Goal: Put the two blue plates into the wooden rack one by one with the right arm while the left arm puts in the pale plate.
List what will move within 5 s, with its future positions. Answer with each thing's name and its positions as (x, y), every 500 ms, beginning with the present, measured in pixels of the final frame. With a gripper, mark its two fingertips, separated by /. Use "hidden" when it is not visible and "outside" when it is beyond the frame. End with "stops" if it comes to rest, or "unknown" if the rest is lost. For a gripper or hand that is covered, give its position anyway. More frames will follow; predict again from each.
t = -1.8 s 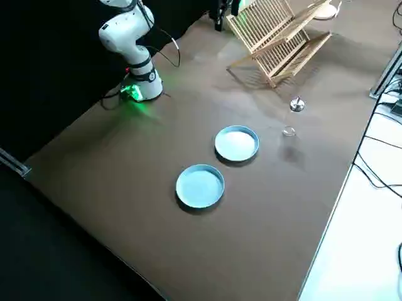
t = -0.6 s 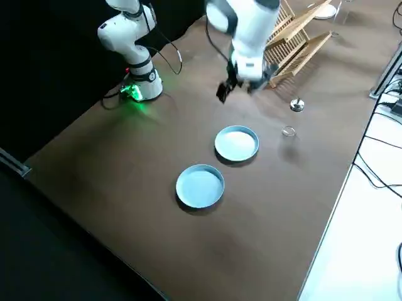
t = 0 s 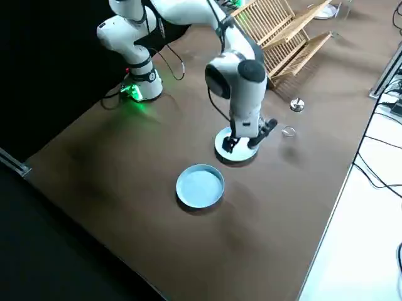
light blue plate: (237, 144) (237, 144) (237, 144) (234, 135) (227, 109) (220, 83) (220, 45) (231, 32) (244, 24) (251, 22) (253, 22)
pale pink plate: (322, 11) (322, 11) (322, 11) (322, 11) hidden hidden hidden hidden hidden hidden (280, 10)
black robot gripper: (229, 152)/(225, 146) (225, 155)/(223, 149) (222, 158)/(222, 152) (218, 152)/(220, 146) (214, 126)/(216, 122) (211, 101)/(212, 98) (212, 57)/(213, 55) (221, 39)/(223, 36) (232, 25)/(233, 22) (238, 18)/(240, 16) (241, 17)/(243, 15)

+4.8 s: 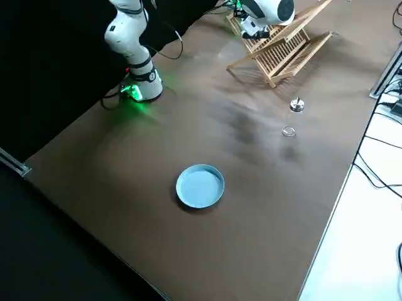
light blue plate: (200, 186) (200, 186) (200, 186) (200, 186) (200, 186) (200, 186) (200, 186) (200, 186) (200, 186) (198, 153) (196, 107)
black robot gripper: (241, 16)/(243, 14) (242, 17)/(243, 15) (242, 18)/(244, 15) (239, 23)/(243, 18) (237, 28)/(242, 20) (214, 93)/(215, 85) (191, 158)/(189, 150) (182, 189)/(180, 182) (182, 197)/(184, 192) (182, 167)/(184, 162) (181, 122)/(183, 118)

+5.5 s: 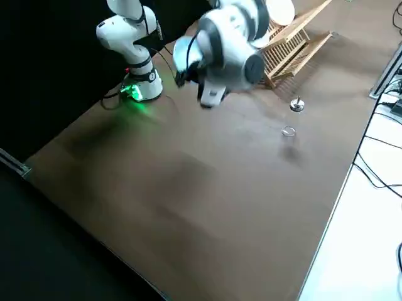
light blue plate: (194, 58) (218, 41) (241, 25) (251, 21) (253, 25) (253, 28) stops
black robot gripper: (180, 74)/(182, 71) (205, 46)/(207, 43) (229, 18)/(231, 15) (239, 9)/(242, 7) (241, 14)/(243, 11) (241, 16)/(244, 14) (241, 17)/(244, 13) (241, 17)/(245, 13) (245, 13)/(250, 8) (246, 19)/(250, 13) (245, 37)/(245, 30)

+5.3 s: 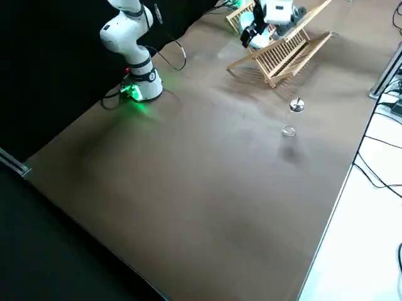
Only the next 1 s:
black robot gripper: (245, 47)/(242, 39) (242, 44)/(237, 34) (239, 41)/(234, 30)

